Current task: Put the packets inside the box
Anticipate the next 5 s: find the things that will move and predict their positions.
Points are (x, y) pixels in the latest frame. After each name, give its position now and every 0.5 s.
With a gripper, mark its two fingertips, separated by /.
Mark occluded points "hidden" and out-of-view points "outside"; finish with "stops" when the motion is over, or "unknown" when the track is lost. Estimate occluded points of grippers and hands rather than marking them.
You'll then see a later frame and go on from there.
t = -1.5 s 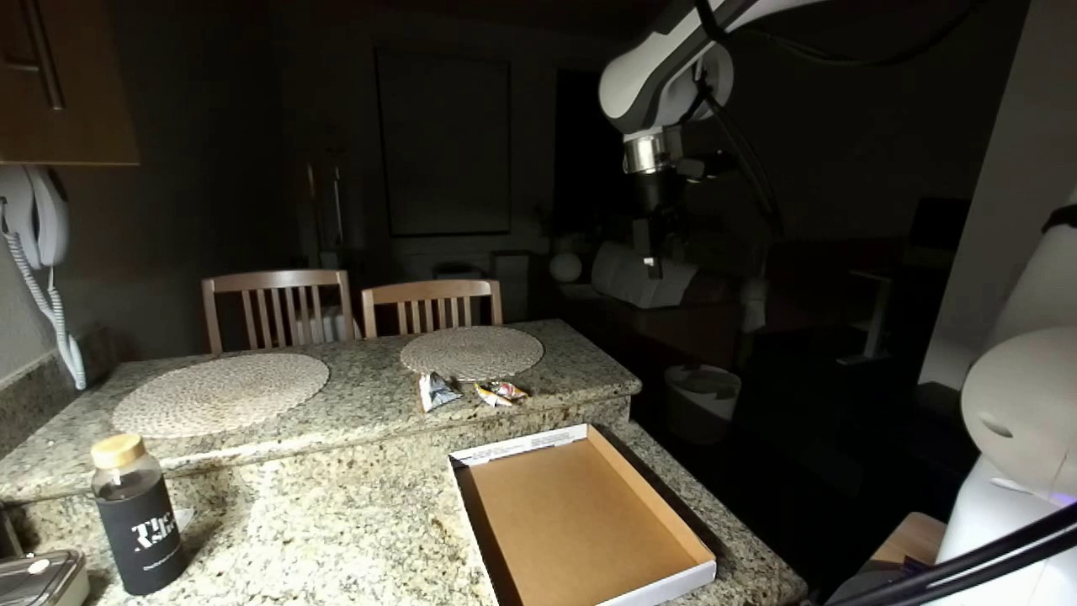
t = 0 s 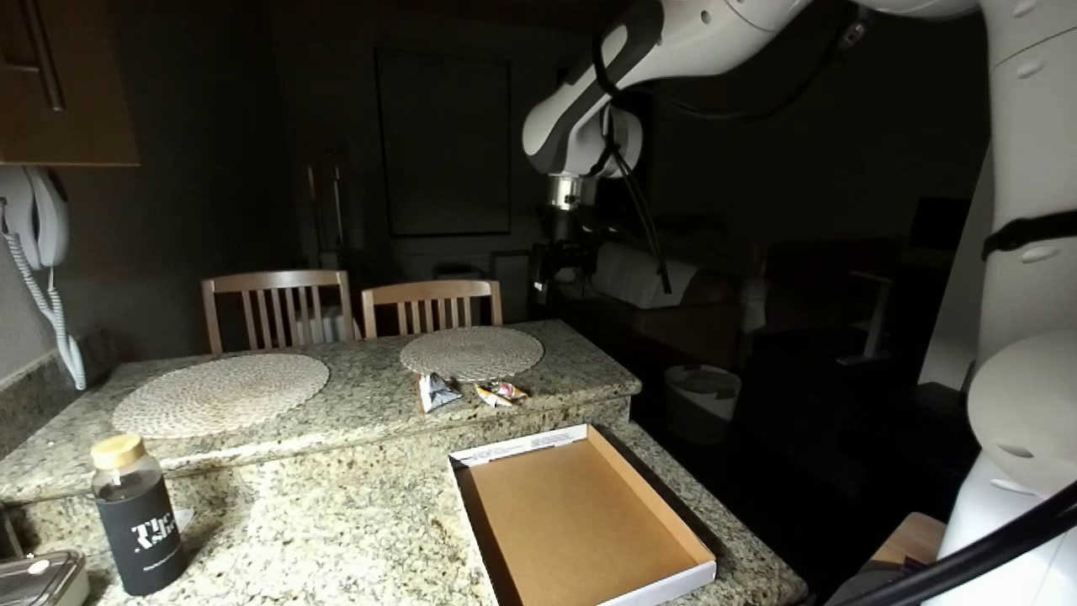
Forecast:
small orange snack packet: (500, 392) (500, 392) (500, 392) (500, 392) (500, 392) (505, 392) (508, 395) (507, 405) (508, 415) (516, 419) (513, 424)
gripper: (576, 298)/(543, 303) (515, 319)/(480, 330) (508, 343)/(473, 355) (499, 353)/(465, 366) (506, 380)/(472, 395) (518, 375)/(484, 389) (528, 402)/(497, 415) (522, 416)/(507, 420) (519, 433)/(516, 433) (526, 442)/(515, 438) (535, 443)/(507, 433)

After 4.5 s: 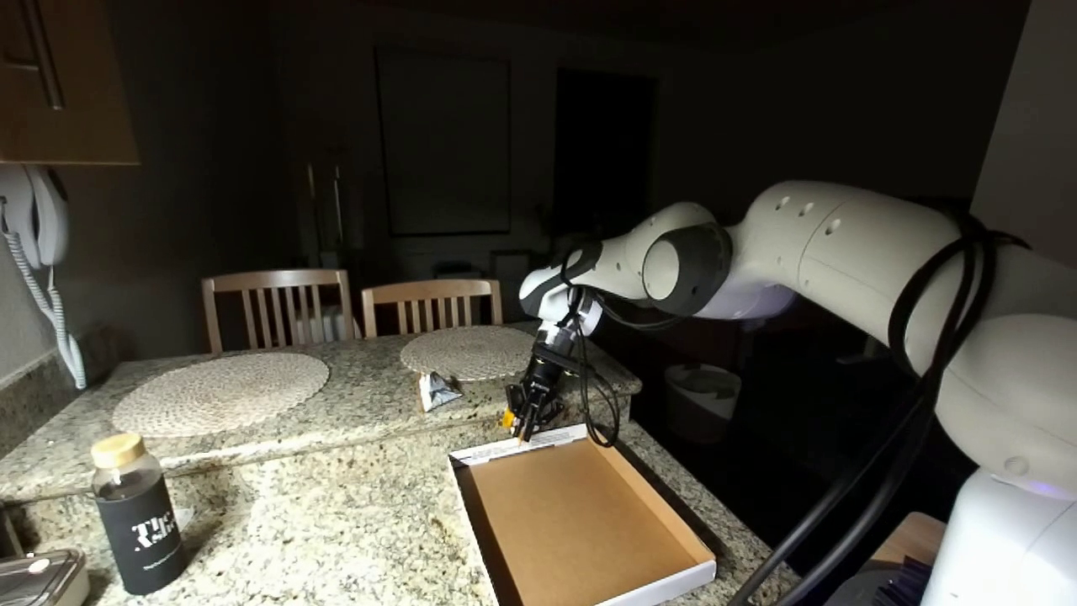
small orange snack packet: (517, 419) (514, 424) (513, 439) (512, 455) stops
gripper: (526, 442)/(516, 438) (534, 443)/(507, 433) (542, 427)/(505, 417) (544, 413)/(502, 401) (580, 390)/(533, 386) (574, 291)/(531, 307) (528, 294)/(494, 317) (509, 304)/(481, 328) (480, 307)/(449, 326) (451, 330)/(416, 345) (450, 357)/(415, 372)

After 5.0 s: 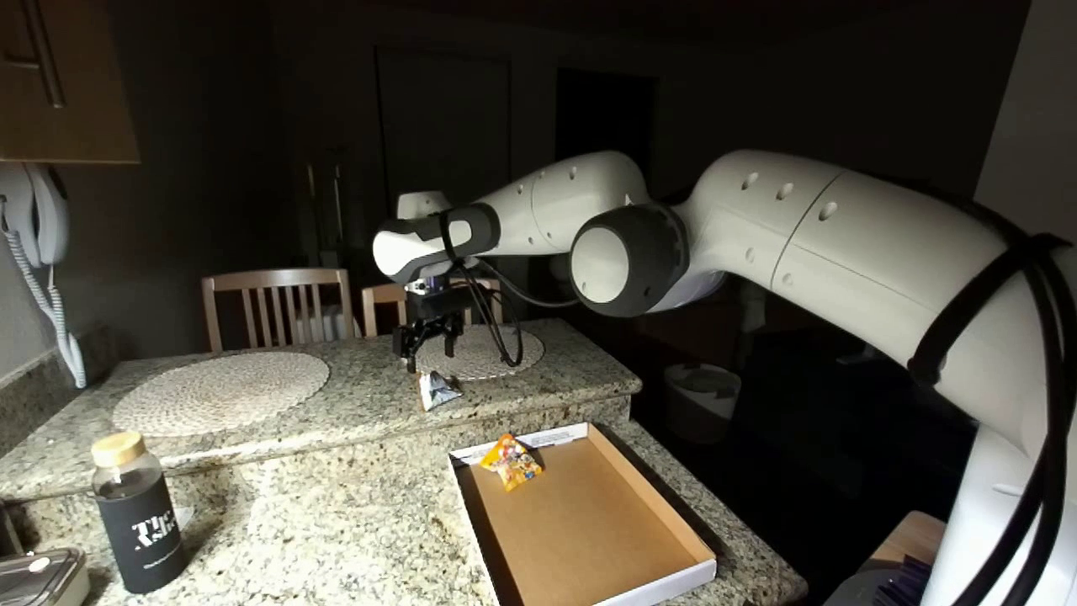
yellow and white snack packet: (439, 391) (439, 391) (439, 391) (440, 391) (440, 392) (440, 389) (441, 387) (441, 387) (442, 387) (452, 386) (468, 374)
gripper: (450, 357)/(415, 372) (440, 352)/(405, 367) (447, 370)/(413, 388) (445, 382)/(425, 393) (438, 393)/(435, 394) (458, 406)/(457, 407) (433, 346)/(415, 353) (438, 337)/(403, 353) (456, 365)/(422, 381) (471, 392)/(444, 405) (475, 384)/(464, 386)

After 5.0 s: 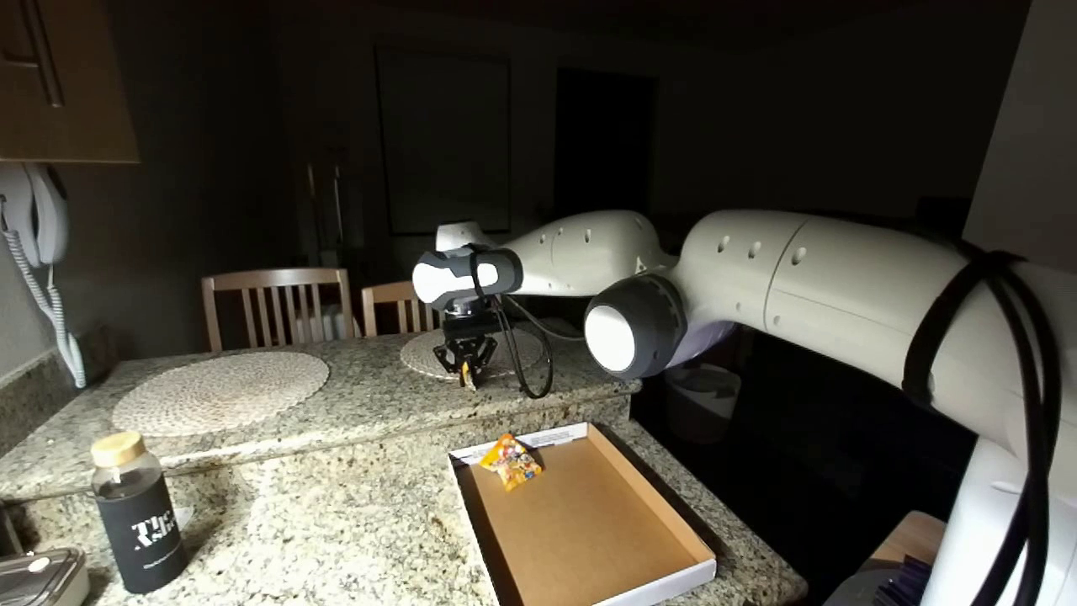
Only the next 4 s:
yellow and white snack packet: (468, 374) (464, 373) (491, 368) (543, 443) (601, 564) stops
gripper: (475, 384)/(464, 386) (466, 383)/(462, 384) (500, 360)/(494, 361) (543, 309)/(518, 311) (564, 268)/(509, 269) (570, 229)/(514, 240) (562, 213)/(510, 232) (571, 226)/(520, 231) (571, 220)/(527, 233)

